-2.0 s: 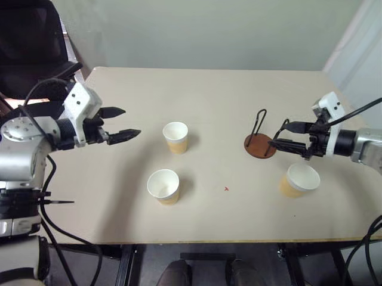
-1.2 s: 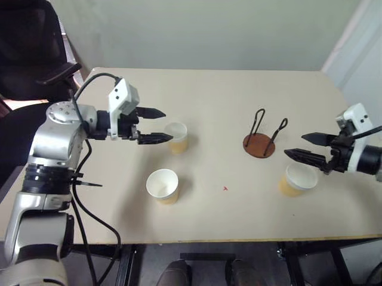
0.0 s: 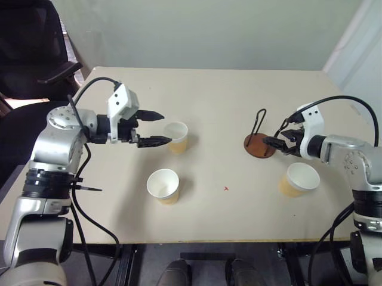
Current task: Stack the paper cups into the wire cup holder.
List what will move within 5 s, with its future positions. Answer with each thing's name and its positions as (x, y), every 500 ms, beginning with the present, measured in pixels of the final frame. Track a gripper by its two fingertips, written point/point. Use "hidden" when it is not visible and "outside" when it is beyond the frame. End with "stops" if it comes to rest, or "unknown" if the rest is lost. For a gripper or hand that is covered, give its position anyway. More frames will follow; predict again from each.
wire cup holder with wooden base: (263, 138) (263, 136) (253, 135) (242, 155) (232, 176) (230, 181) stops
yellow and white paper cup: (164, 187) (164, 187) (164, 187) (164, 187) (164, 187) (164, 187) (164, 187) (164, 187) (163, 187) (164, 186) (194, 144)
left gripper: (165, 117)/(173, 140) (162, 120)/(170, 142) (161, 123)/(167, 146) (158, 132)/(160, 157) (164, 143)/(161, 169) (164, 151)/(157, 179) (159, 167)/(146, 197) (162, 179)/(143, 208) (160, 188)/(148, 206) (159, 194)/(157, 198) (187, 147)/(187, 154)
right gripper: (280, 132)/(262, 139) (270, 133)/(266, 135) (261, 132)/(259, 134) (251, 150)/(249, 153) (242, 170)/(240, 176) (248, 174)/(245, 188) (265, 171)/(263, 187) (269, 164)/(267, 189) (269, 156)/(268, 187) (267, 150)/(268, 184) (275, 149)/(278, 183)

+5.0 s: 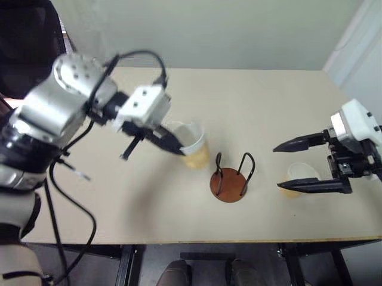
yellow and white paper cup: (192, 145) (225, 138) (236, 157) (238, 173) (238, 173) (238, 173) (233, 173) (233, 173) (236, 173) stops
yellow and white paper cup: (300, 181) (300, 181) (300, 181) (300, 181) (300, 181) (302, 180) (306, 123) (249, 142) (244, 154) (241, 161) (238, 167)
left gripper: (184, 147)/(185, 155) (216, 137)/(217, 146) (229, 157)/(228, 164) (245, 114)/(233, 137) (205, 130)/(202, 150) (191, 118)/(190, 137) (177, 124)/(176, 142) (174, 122)/(173, 140) (175, 122)/(174, 140) (175, 125)/(173, 143) (175, 128)/(173, 146)
right gripper: (273, 151)/(276, 185) (307, 127)/(309, 164) (313, 139)/(308, 176) (308, 160)/(298, 187) (302, 175)/(297, 200) (303, 182)/(297, 192) (312, 130)/(301, 141) (257, 147)/(253, 158) (249, 159)/(249, 168) (261, 129)/(259, 145) (273, 99)/(270, 122)

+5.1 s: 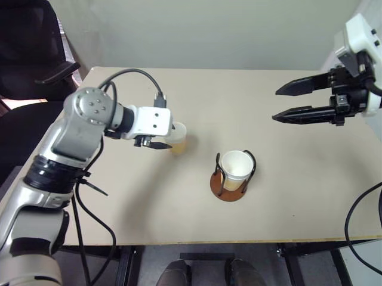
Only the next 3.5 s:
yellow and white paper cup: (237, 168) (237, 168) (237, 168) (237, 168) (238, 168) (240, 169) (243, 168) (245, 168)
yellow and white paper cup: (176, 137) (176, 137) (175, 136) (174, 135) (196, 138) (225, 141) (242, 148) (247, 159)
left gripper: (175, 128)/(173, 147) (170, 129)/(168, 145) (175, 135)/(172, 148) (174, 142)/(172, 147) (194, 146)/(193, 151) (220, 148)/(219, 155) (236, 151)/(233, 160) (242, 153)/(231, 165)
right gripper: (275, 94)/(272, 117) (275, 94)/(272, 118) (276, 98)/(273, 122) (279, 102)/(276, 126) (300, 105)/(296, 130) (325, 106)/(321, 134) (337, 107)/(331, 136) (333, 109)/(327, 138)

